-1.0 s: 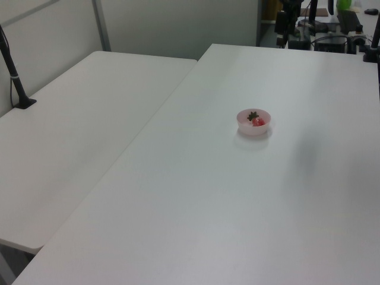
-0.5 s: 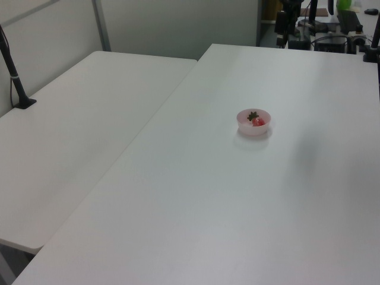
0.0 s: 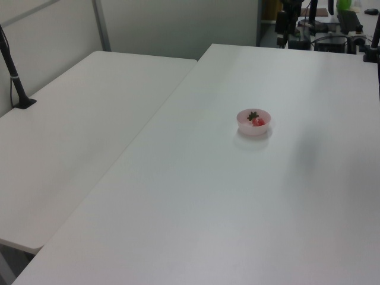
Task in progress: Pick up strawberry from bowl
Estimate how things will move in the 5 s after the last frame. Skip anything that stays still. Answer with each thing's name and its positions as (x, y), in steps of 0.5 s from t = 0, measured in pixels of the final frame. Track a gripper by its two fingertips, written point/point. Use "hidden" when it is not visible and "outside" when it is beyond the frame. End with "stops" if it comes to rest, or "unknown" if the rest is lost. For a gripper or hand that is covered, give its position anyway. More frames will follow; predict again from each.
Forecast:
red strawberry with green leaves: (256, 121) (256, 121) (256, 121) (256, 121) (256, 121) (255, 122) (253, 123) (252, 124) stops
gripper: (291, 34)/(281, 45) (280, 45)/(275, 57) (272, 76)/(263, 87) (263, 103)/(249, 113) (264, 109)/(248, 117) (259, 119)/(243, 126) (259, 124)/(245, 131) (254, 122)/(244, 127) (254, 117)/(242, 122) (258, 122)/(245, 130) (253, 123)/(247, 126)

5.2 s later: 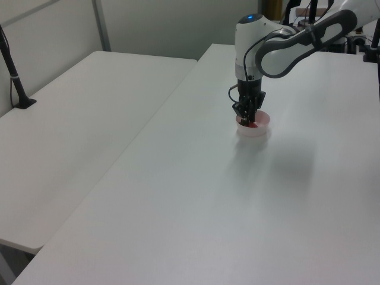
red strawberry with green leaves: (249, 125) (249, 125) (249, 125) (252, 124) (254, 118) (267, 105) (287, 101) (294, 105) (298, 103) (300, 102) (302, 102)
gripper: (252, 122)/(247, 125) (251, 118)/(246, 121) (257, 120)/(247, 128) (258, 126)/(250, 133) (255, 122)/(249, 127) (272, 105)/(267, 111) (292, 98)/(289, 104) (295, 108)/(293, 114) (301, 99)/(299, 105) (301, 96)/(298, 106) (302, 72)/(295, 85)

